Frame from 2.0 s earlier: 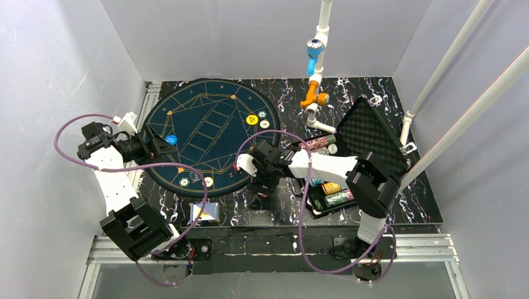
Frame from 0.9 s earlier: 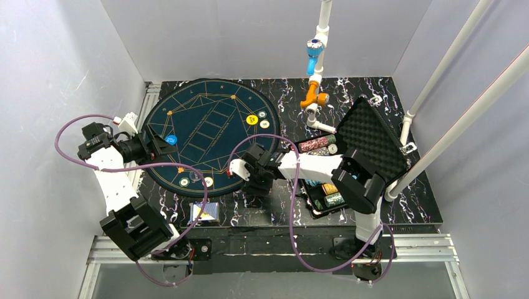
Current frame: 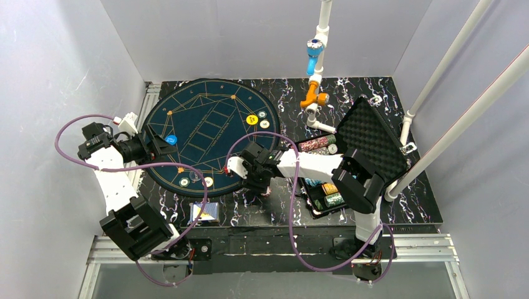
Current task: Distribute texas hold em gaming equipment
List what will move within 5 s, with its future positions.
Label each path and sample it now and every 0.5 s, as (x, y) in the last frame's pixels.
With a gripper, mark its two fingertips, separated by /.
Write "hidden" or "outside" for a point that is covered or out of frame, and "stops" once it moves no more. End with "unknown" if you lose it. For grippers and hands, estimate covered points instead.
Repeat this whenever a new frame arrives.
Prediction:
red and white poker chip: (264, 190) hidden hidden hidden hidden hidden hidden hidden hidden hidden (196, 188)
left gripper: (176, 149)/(168, 142) (175, 145)/(166, 138) (174, 142)/(165, 136) (174, 141)/(164, 135) (174, 141)/(164, 135) (174, 141)/(164, 135) (174, 141)/(164, 135) (174, 141)/(164, 135) (177, 143)/(169, 137) (188, 148)/(182, 142) (204, 159)/(202, 153)
right gripper: (256, 189)/(267, 192) (230, 173)/(240, 177) (216, 171)/(225, 175) (208, 179)/(217, 183) (204, 184)/(213, 188) (199, 184)/(208, 188) (194, 185)/(203, 189) (191, 186)/(201, 190) (202, 184)/(212, 189) (233, 179)/(245, 184) (270, 171)/(282, 174)

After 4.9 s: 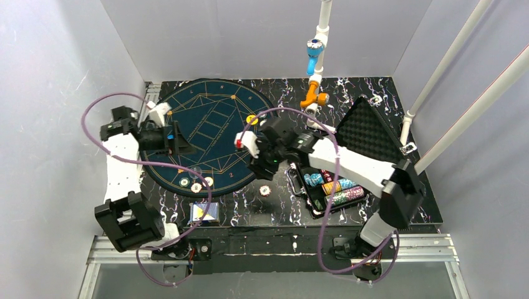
red and white poker chip: (264, 190) (264, 190) hidden hidden hidden hidden hidden hidden hidden (208, 147) (208, 146)
red and white poker chip: (264, 191) (264, 191) hidden hidden hidden hidden hidden hidden hidden (208, 147) (208, 146)
left gripper: (197, 152)/(192, 145) (224, 181)/(229, 173) (250, 192)/(260, 188) (261, 196)/(273, 193) (262, 196)/(272, 193) (264, 196)/(272, 193) (262, 198)/(270, 195) (237, 177)/(244, 173) (211, 155)/(217, 149) (205, 150)/(212, 144) (206, 150)/(212, 143)
right gripper: (257, 176)/(269, 180) (306, 158)/(316, 157) (314, 154)/(324, 151) (316, 152)/(325, 149) stops

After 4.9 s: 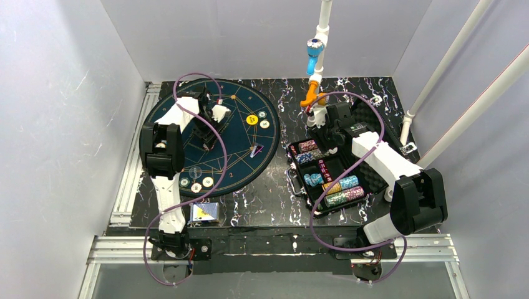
left gripper: (206, 150)/(212, 143) (206, 150)/(212, 143) (205, 147)/(213, 140) (206, 146)/(214, 140) (207, 149)/(217, 143) (205, 148)/(215, 144) (204, 148)/(215, 145) (204, 144)/(215, 142) (199, 137)/(209, 134) (161, 137)/(170, 133) (140, 142)/(148, 137)

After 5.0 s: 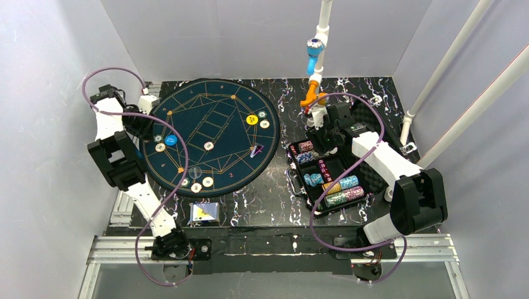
left gripper: (140, 141)/(148, 137) (144, 146)/(152, 141) (145, 148)/(154, 143) (160, 144)/(170, 138) (188, 143)/(198, 136) (204, 149)/(214, 141) (205, 149)/(214, 143) (206, 149)/(213, 143) (228, 137)/(235, 131) (246, 136)/(253, 130) (256, 137)/(264, 131)

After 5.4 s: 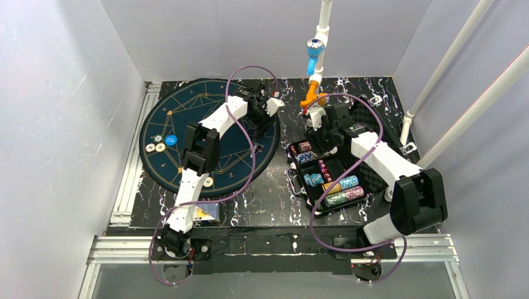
left gripper: (258, 136)/(265, 130) (256, 135)/(266, 128) (252, 129)/(261, 121) (231, 157)/(246, 152) (208, 191)/(229, 188) (193, 216)/(217, 216) (200, 213)/(223, 213) (210, 202)/(231, 206) (217, 195)/(237, 201) (221, 191)/(241, 196) (224, 188)/(244, 193)
right gripper: (316, 153)/(326, 149) (315, 153)/(325, 150) (314, 154)/(324, 151) (312, 155)/(323, 152) (311, 156)/(321, 153) (309, 157)/(319, 154) (308, 157)/(319, 154) (293, 164)/(302, 161) (279, 171)/(284, 167) (269, 175)/(270, 168) (261, 176)/(260, 168)

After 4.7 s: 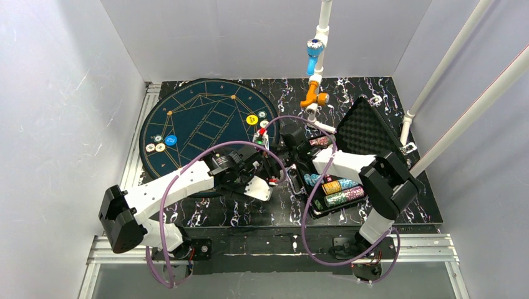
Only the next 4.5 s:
blue and yellow card deck: hidden hidden hidden hidden (239, 176) (243, 179) (250, 181) (254, 179) (250, 173) (248, 172)
left gripper: (223, 189)/(243, 194) (225, 188)/(245, 192) (226, 186)/(246, 190) (225, 183)/(245, 187) (214, 173)/(238, 168) (216, 172)/(227, 161) (228, 175)/(225, 166) (239, 179)/(235, 172) (245, 183)/(240, 175) (248, 181)/(244, 175)
right gripper: (264, 177)/(264, 168) (258, 176)/(257, 167) (252, 175)/(251, 166) (248, 175)/(248, 167) (247, 177)/(249, 170) (251, 180)/(254, 174) (258, 181)/(260, 175) (261, 179)/(262, 173) (257, 173)/(259, 168) (255, 171)/(256, 166)

